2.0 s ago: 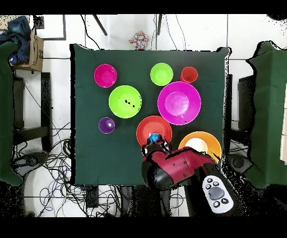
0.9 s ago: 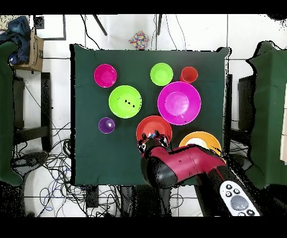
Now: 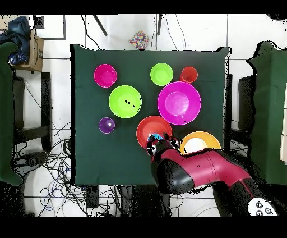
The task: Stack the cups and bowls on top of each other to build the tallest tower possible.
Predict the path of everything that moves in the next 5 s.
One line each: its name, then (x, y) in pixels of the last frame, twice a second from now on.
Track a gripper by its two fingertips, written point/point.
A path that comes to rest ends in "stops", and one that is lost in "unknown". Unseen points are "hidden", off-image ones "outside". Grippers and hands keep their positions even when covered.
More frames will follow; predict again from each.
gripper: (154, 135)/(164, 133) (156, 140)/(165, 136) (164, 142)/(173, 139) (176, 143)/(186, 141) (169, 145)/(177, 141) (164, 148)/(171, 143) (164, 150)/(171, 146) (164, 150)/(171, 146) (170, 151)/(178, 147) (172, 151)/(180, 147) (168, 150)/(176, 145)

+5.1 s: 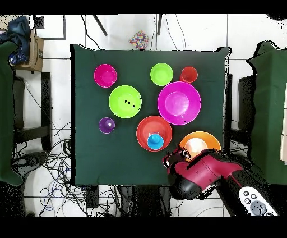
orange bowl: (200, 152) (200, 152) (200, 152) (200, 152) (198, 153) (197, 154) (197, 153) (197, 148) (196, 143) (198, 144) (201, 146)
red cup: (189, 75) (189, 75) (189, 75) (189, 75) (189, 75) (189, 75) (189, 75) (189, 74) (191, 70) (195, 67) (197, 68)
gripper: (168, 149)/(175, 144) (169, 150)/(176, 145) (172, 151)/(179, 147) (171, 150)/(179, 146) (173, 148)/(180, 143) (173, 147)/(180, 142) (172, 147)/(179, 142) (171, 150)/(178, 145) (174, 149)/(177, 147) (175, 149)/(178, 147) (181, 148)/(183, 148)

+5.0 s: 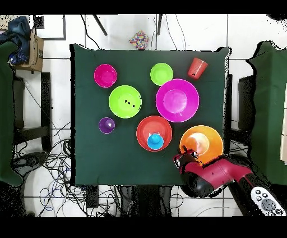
orange bowl: (201, 146) (207, 143) (207, 141) (205, 141) (202, 143) (201, 145) (200, 146) (203, 146) (203, 145) (205, 141) (205, 133)
gripper: (178, 148)/(181, 147) (185, 149)/(186, 149) (187, 147)/(187, 147) (187, 144)/(187, 144) (186, 146)/(186, 146) (185, 146)/(185, 146) (183, 146)/(183, 146) (185, 150)/(185, 150) (187, 149)/(187, 149) (186, 148)/(186, 148) (184, 142)/(184, 142)

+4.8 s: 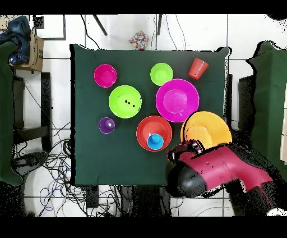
orange bowl: (206, 136) (202, 127) (198, 126) (191, 127) (183, 126) (177, 127) (175, 130) (173, 133) (172, 136) (170, 138) (166, 137)
gripper: (184, 141)/(184, 141) (180, 134)/(180, 134) (176, 134)/(176, 134) (167, 131)/(167, 131) (158, 130)/(158, 130) (154, 131)/(154, 131) (152, 133)/(152, 133) (150, 135)/(150, 135) (149, 138)/(149, 138) (147, 140)/(147, 140) (142, 139)/(142, 139)

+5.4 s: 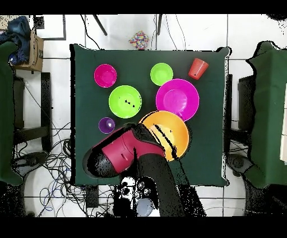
orange bowl: (164, 136) (163, 134) (162, 132) (161, 130) (164, 131) (167, 134) (169, 135) (169, 134) (167, 133) (165, 132) (163, 130)
gripper: (141, 137)/(141, 137) (140, 134)/(140, 134) (139, 129)/(139, 129) (138, 125)/(138, 125) (141, 126)/(141, 126) (145, 129)/(145, 129) (147, 129)/(147, 129) (146, 128)/(146, 128) (145, 126)/(145, 126) (143, 125)/(143, 125) (140, 122)/(140, 122)

